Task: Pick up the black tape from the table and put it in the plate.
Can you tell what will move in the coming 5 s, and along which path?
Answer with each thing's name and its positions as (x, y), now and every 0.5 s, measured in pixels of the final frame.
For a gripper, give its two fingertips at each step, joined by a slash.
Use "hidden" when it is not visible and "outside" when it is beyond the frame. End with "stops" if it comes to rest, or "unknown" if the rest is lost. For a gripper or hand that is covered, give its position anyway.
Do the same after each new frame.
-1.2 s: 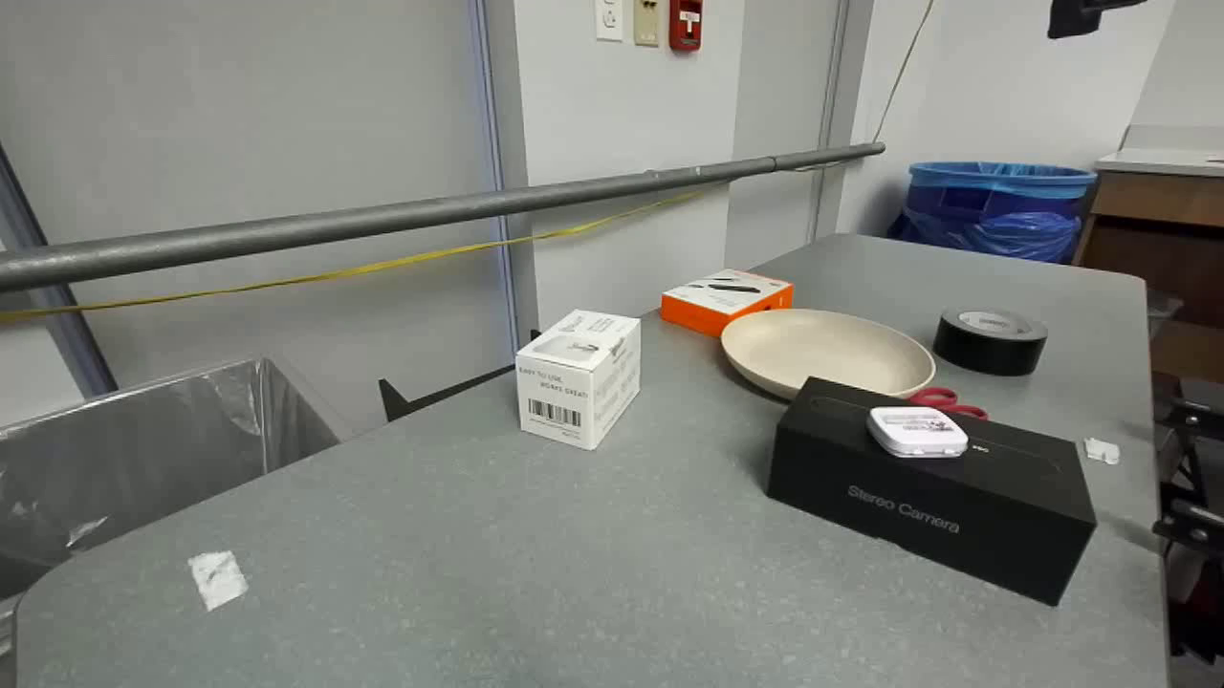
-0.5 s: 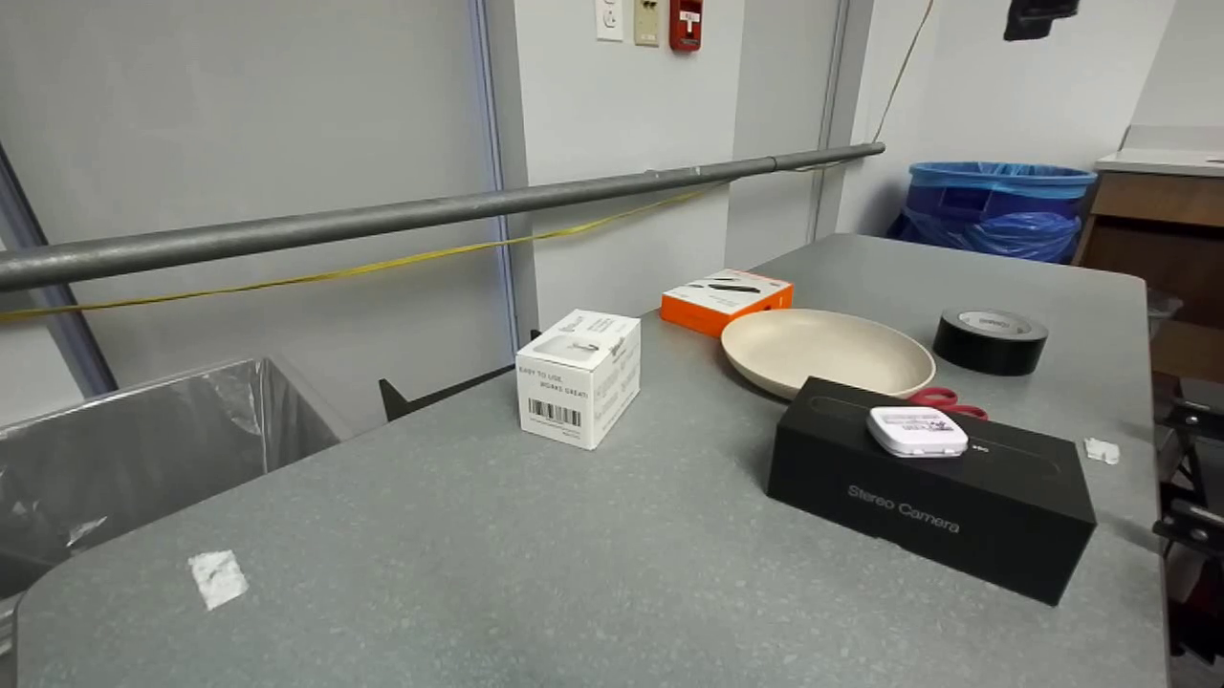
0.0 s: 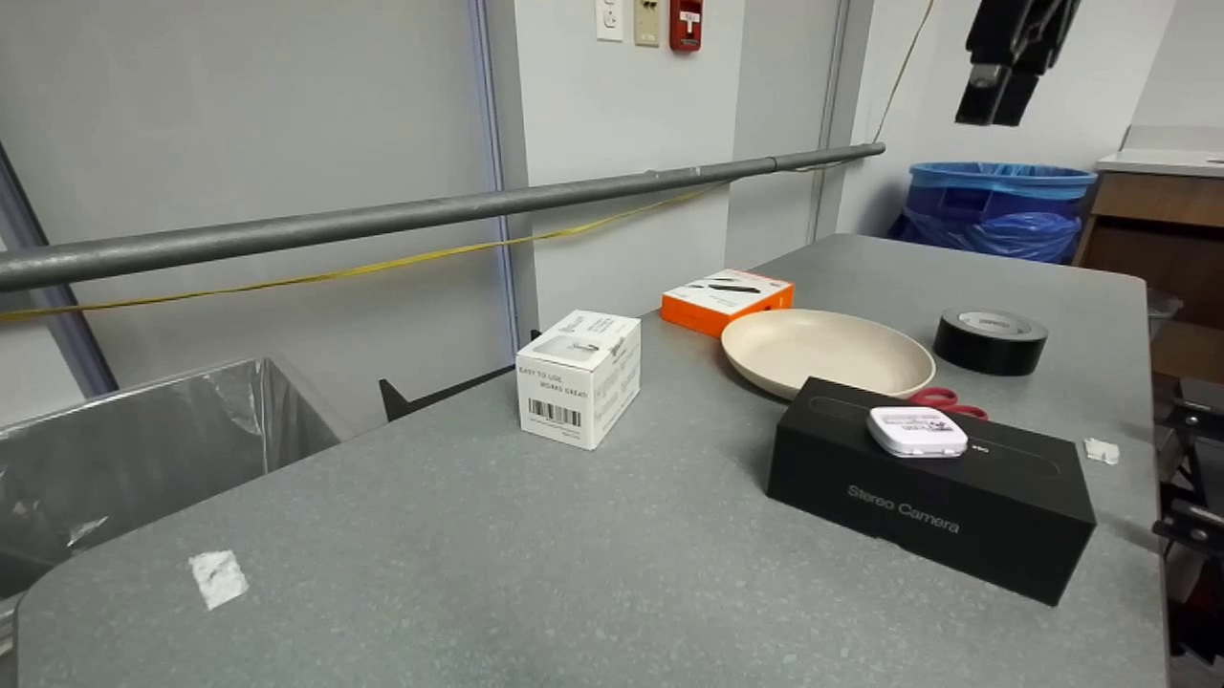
black tape roll: (991, 342) (991, 342) (991, 342) (991, 342) (991, 342) (991, 342) (991, 342) (991, 342) (990, 337) (983, 296) (941, 280)
robot gripper: (973, 124)/(1006, 126) (1031, 191)/(1085, 198) (1033, 198)/(1085, 204) (1003, 225)/(1056, 218) (987, 245)/(1043, 235) (976, 263)/(1033, 251) (942, 303)/(1007, 290) (929, 336)/(986, 325) (937, 346)/(966, 337) (933, 307)/(957, 299) (895, 293)/(916, 284)

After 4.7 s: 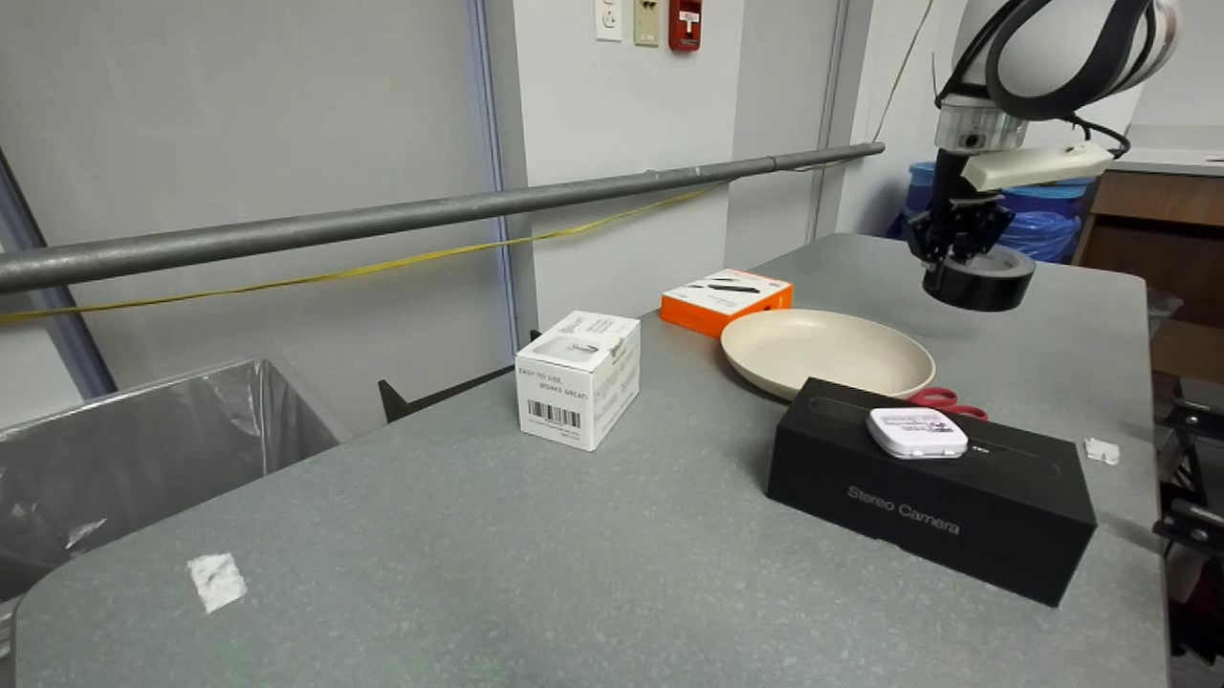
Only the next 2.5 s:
black tape roll: (979, 277) (908, 284) (845, 307) (813, 327) (813, 337) (813, 347)
robot gripper: (931, 289)/(952, 281) (864, 298)/(885, 288) (807, 322)/(826, 311) (778, 341)/(796, 331) (775, 347)/(807, 334) (772, 353)/(817, 337)

